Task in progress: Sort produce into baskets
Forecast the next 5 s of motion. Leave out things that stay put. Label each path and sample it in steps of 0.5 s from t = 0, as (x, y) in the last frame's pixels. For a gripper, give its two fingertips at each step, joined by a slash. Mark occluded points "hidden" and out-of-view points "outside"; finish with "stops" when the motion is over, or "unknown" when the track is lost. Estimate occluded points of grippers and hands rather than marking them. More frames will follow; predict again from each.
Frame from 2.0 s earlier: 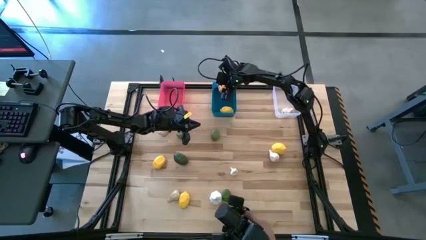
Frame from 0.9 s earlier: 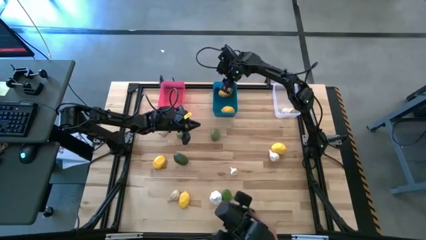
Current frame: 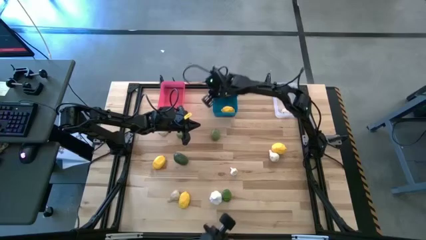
small garlic bulb: (234, 171) (234, 171) (234, 171) (234, 171) (234, 172) (234, 172) (238, 162) (248, 136) (256, 115) hidden hidden
robot's right gripper: (211, 93)/(211, 93) (214, 103)/(214, 103) (233, 123)/(233, 123) (234, 142)/(234, 141) (237, 175)/(236, 166) (235, 177)/(234, 169) (234, 175)/(234, 173) (231, 158)/(231, 158) (265, 108)/(265, 108) (284, 92)/(284, 92) (285, 102)/(285, 102)

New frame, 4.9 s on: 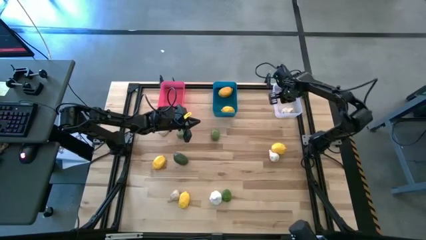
yellow lemon: (279, 148) (279, 148) (279, 148) (279, 148) (279, 148) (279, 148) (279, 148) (280, 148) (266, 137) (252, 126) (222, 101)
robot's right gripper: (285, 101)/(285, 101) (283, 103)/(286, 102) (282, 101)/(287, 100) (281, 126)/(283, 124) (279, 144)/(281, 134) (278, 147)/(277, 137) (277, 147)/(276, 137) (277, 151)/(275, 141) (280, 153)/(280, 146) (252, 132)/(254, 128) (221, 106)/(224, 103)

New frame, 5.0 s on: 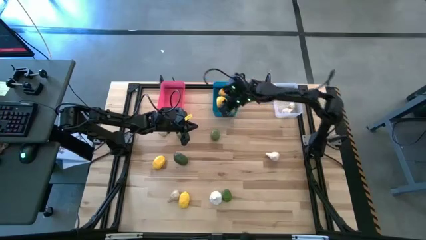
long-stemmed garlic bulb: (164, 132) (164, 132) (164, 132) (164, 132) (164, 132) (164, 132) (164, 132) (164, 132) (164, 132) (170, 131) (172, 131)
robot's left gripper: (198, 127)/(198, 127) (198, 127)/(198, 127) (198, 127)/(198, 127) (198, 127)/(198, 127) (198, 127)/(198, 127) (197, 131)/(197, 131) (184, 128)/(184, 128) (167, 131)/(167, 131) (158, 133)/(160, 138) (160, 130)/(165, 138) (165, 130)/(171, 136)
robot's right gripper: (221, 106)/(224, 103) (229, 98)/(230, 94) (228, 100)/(230, 95) (227, 102)/(229, 96) (226, 103)/(230, 95) (222, 90)/(222, 89) (203, 99)/(203, 99) (224, 105)/(224, 105) (245, 108)/(245, 108) stops

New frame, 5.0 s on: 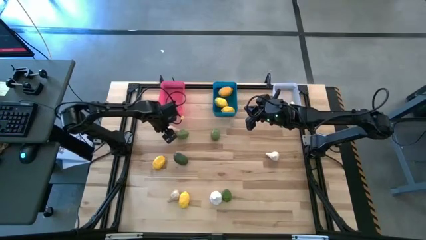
long-stemmed garlic bulb: (172, 131) hidden (171, 130) (170, 129) (180, 124) (198, 109) (204, 110) (206, 110) (206, 109) (206, 109) (209, 109)
robot's left gripper: (165, 130)/(171, 136) (173, 124)/(176, 132) (170, 126)/(173, 134) (170, 128)/(171, 132) (181, 125)/(182, 127) (200, 112)/(200, 114) (208, 114)/(207, 116) (208, 113)/(208, 115) (209, 113)/(208, 114) (208, 112)/(207, 113) (212, 111)/(212, 112)
robot's right gripper: (245, 108)/(245, 108) (245, 108)/(245, 108) (245, 108)/(245, 108) (245, 109)/(245, 109) (234, 111)/(234, 111) (223, 110)/(224, 108) (210, 108)/(212, 104) stops

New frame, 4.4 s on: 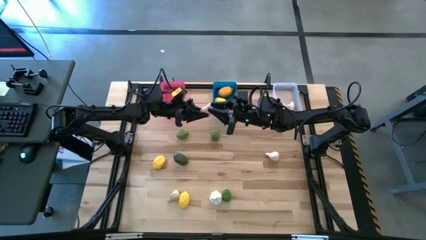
long-stemmed garlic bulb: (206, 109) (209, 109) (212, 109) (214, 109) (215, 107) hidden hidden hidden hidden (278, 97) hidden
robot's left gripper: (209, 113)/(208, 114) (210, 112)/(210, 113) (217, 113)/(216, 114) (217, 111)/(216, 114) (216, 111)/(215, 116) (208, 116)/(208, 121) (201, 120)/(201, 123) (194, 121)/(194, 123) (193, 122)/(193, 124) stops
robot's right gripper: (209, 109)/(211, 105) (209, 109)/(212, 103) (211, 104)/(212, 102) (212, 100)/(212, 100) (214, 96)/(214, 96) (236, 86)/(236, 86) (260, 84)/(260, 84) (281, 87)/(281, 87) (281, 91)/(281, 91) (280, 95)/(280, 95) (279, 98)/(282, 98)

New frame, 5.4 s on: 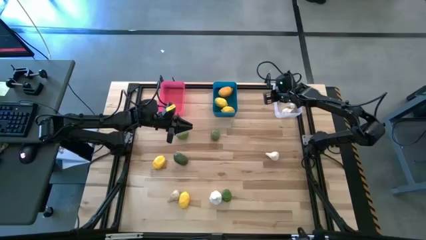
beige garlic bulb: (174, 195) (174, 195) (174, 195) (174, 195) (174, 195) (174, 195) (174, 195) (176, 193) (181, 187) (190, 167) (205, 145)
robot's left gripper: (193, 126)/(193, 128) (193, 133)/(193, 133) (188, 154)/(188, 154) (179, 167)/(179, 168) (169, 182)/(169, 184) (168, 198)/(168, 202) (167, 200)/(170, 206) (172, 199)/(172, 199) (176, 197)/(176, 197) (190, 173)/(190, 173) (205, 153)/(205, 153)
robot's right gripper: (271, 94)/(275, 93) (250, 108)/(250, 108) (241, 128)/(241, 128) (242, 133)/(242, 133) (240, 138)/(240, 138) (240, 142)/(240, 142) (240, 142)/(240, 142) (239, 143)/(239, 143) (235, 148)/(235, 148) (224, 141)/(224, 141) (222, 140)/(224, 134)

